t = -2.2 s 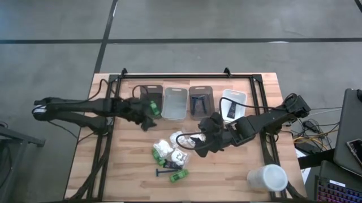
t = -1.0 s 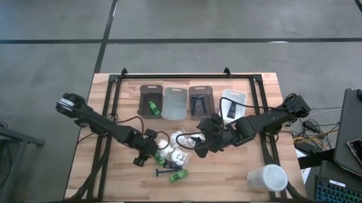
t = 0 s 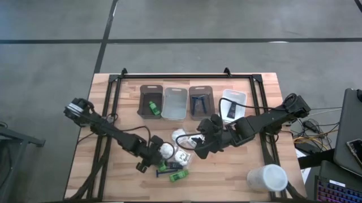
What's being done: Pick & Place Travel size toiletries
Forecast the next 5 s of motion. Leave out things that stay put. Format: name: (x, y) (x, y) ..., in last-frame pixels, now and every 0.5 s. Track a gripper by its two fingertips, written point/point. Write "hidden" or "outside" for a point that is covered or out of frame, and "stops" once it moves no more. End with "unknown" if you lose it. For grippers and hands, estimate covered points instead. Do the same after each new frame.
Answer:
green bottle: (161, 163) (160, 164) (160, 164) (160, 165) (160, 166) (156, 154) (148, 126) (143, 101) (151, 98) (157, 103) (155, 102)
robot's left gripper: (161, 156)/(157, 163) (161, 155)/(157, 162) (161, 156)/(156, 164) (163, 161)/(156, 169) (160, 164)/(155, 171) (154, 159)/(154, 164) (145, 130)/(149, 133) (142, 102)/(145, 102) (148, 100)/(152, 101) (150, 101)/(156, 104) (150, 126)/(151, 131)
robot's right gripper: (192, 138)/(197, 130) (192, 139)/(198, 129) (192, 141)/(198, 130) (193, 144)/(200, 132) (194, 146)/(200, 136) (189, 144)/(193, 135) (186, 133)/(190, 126) (184, 123)/(189, 115) (181, 129)/(186, 120) (180, 137)/(187, 127) (174, 147)/(180, 137)

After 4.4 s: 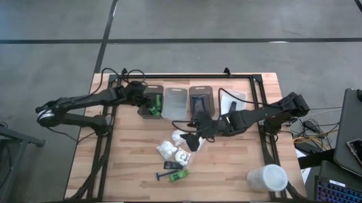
robot's left gripper: (148, 99)/(155, 101) (150, 122)/(151, 128) (149, 137)/(150, 142) (152, 142)/(151, 151) (157, 143)/(157, 151) (155, 147)/(154, 155) (152, 149)/(152, 157) (150, 148)/(150, 156) (156, 149)/(154, 157) (164, 147)/(165, 153) (171, 159)/(173, 167)
robot's right gripper: (181, 135)/(187, 126) (174, 145)/(181, 136) (174, 148)/(179, 139) (174, 147)/(179, 140) (173, 155)/(178, 148) (175, 173)/(181, 168) (177, 177)/(182, 173) (180, 181)/(186, 177) (188, 179)/(191, 172) (193, 180)/(195, 171) (200, 168)/(202, 156)

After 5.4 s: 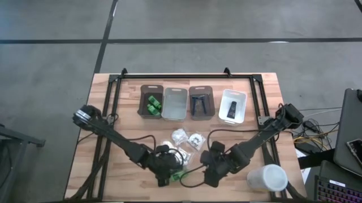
green bottle: (179, 175) (179, 175) (179, 175) (180, 176) (181, 178) (182, 178) (179, 173) (168, 151) (155, 115) (149, 104) (149, 105)
robot's left gripper: (175, 164)/(175, 174) (175, 171)/(176, 181) (174, 173)/(176, 186) (178, 175)/(179, 188) (178, 177)/(179, 187) (178, 177)/(179, 184) (177, 174)/(178, 182) (163, 150)/(167, 156) (151, 117)/(155, 118) (145, 102)/(150, 102) (147, 102)/(152, 103)
robot's right gripper: (203, 171)/(206, 158) (197, 169)/(204, 157) (195, 169)/(202, 159) (196, 170)/(202, 158) (196, 170)/(202, 158) (198, 170)/(202, 159) (201, 166)/(205, 156) (201, 161)/(205, 153) (208, 149)/(212, 140) (213, 136)/(216, 129) (214, 137)/(218, 130)

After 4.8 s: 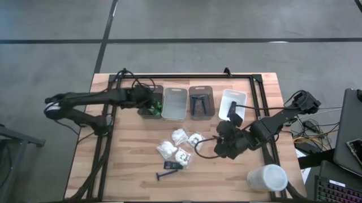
dark navy tube: (173, 165) (173, 165) (173, 165) (173, 165) (173, 165) (173, 165) (173, 165) (172, 166) (172, 165) (175, 156) (174, 141)
clear bag of white cotton balls: (166, 149) (166, 149) (166, 149) (166, 149) (166, 149) (166, 149) (166, 149) (166, 149) (167, 149) (168, 148) (169, 137)
robot's left gripper: (145, 100)/(151, 101) (146, 102)/(153, 103) (152, 107)/(160, 111) (159, 144)/(162, 153) (173, 159)/(172, 170) (171, 161)/(171, 170) (169, 163)/(168, 172) (170, 164)/(169, 171) (168, 163)/(169, 169) (170, 154)/(171, 160) (170, 138)/(172, 144)
robot's right gripper: (214, 136)/(217, 129) (214, 138)/(217, 132) (214, 139)/(217, 134) (215, 138)/(216, 135) (217, 144)/(218, 142) (216, 144)/(218, 141) (216, 145)/(218, 140) (215, 145)/(218, 138) (215, 145)/(218, 138) (210, 141)/(213, 137) (196, 142)/(197, 139)

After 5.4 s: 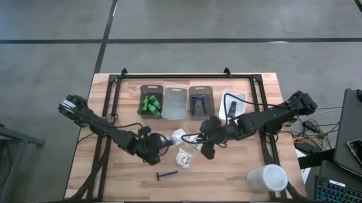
dark navy tube: (164, 144) (167, 156) (168, 158) (168, 159) (168, 159) (168, 158) (170, 150) (172, 142) (174, 138) (176, 136) (177, 136)
robot's left gripper: (160, 143)/(162, 148) (162, 155)/(164, 161) (161, 155)/(164, 164) (169, 155)/(170, 166) (170, 157)/(171, 165) (171, 155)/(171, 159) (173, 149)/(174, 154) (173, 140)/(174, 145) (176, 134)/(177, 139) stops
robot's right gripper: (197, 141)/(198, 138) (198, 141)/(199, 137) (199, 142)/(201, 136) (201, 143)/(203, 136) (201, 144)/(204, 137) (200, 144)/(202, 139) (200, 141)/(202, 137) (192, 143)/(194, 139) (183, 136)/(186, 132) (181, 137)/(184, 134) (180, 137)/(185, 132)

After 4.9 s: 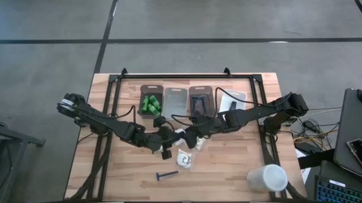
dark navy tube: (177, 136) (177, 136) (177, 136) (177, 136) (178, 136) (185, 129) (200, 118) (225, 108) stops
robot's left gripper: (178, 133)/(179, 137) (178, 133)/(179, 137) (178, 133)/(179, 138) (178, 133)/(179, 138) (178, 132)/(179, 137) (175, 130)/(178, 140) (160, 128)/(164, 137) (156, 129)/(159, 137) (154, 129)/(158, 137) (152, 125)/(157, 133) (154, 130)/(157, 138)
robot's right gripper: (180, 136)/(185, 131) (179, 138)/(184, 134) (178, 138)/(182, 133) (178, 137)/(182, 134) (180, 137)/(182, 135) (183, 134)/(185, 132) (205, 115)/(208, 113) (235, 102)/(239, 101) (232, 101)/(236, 100) (227, 106)/(235, 104) (221, 114)/(230, 111)

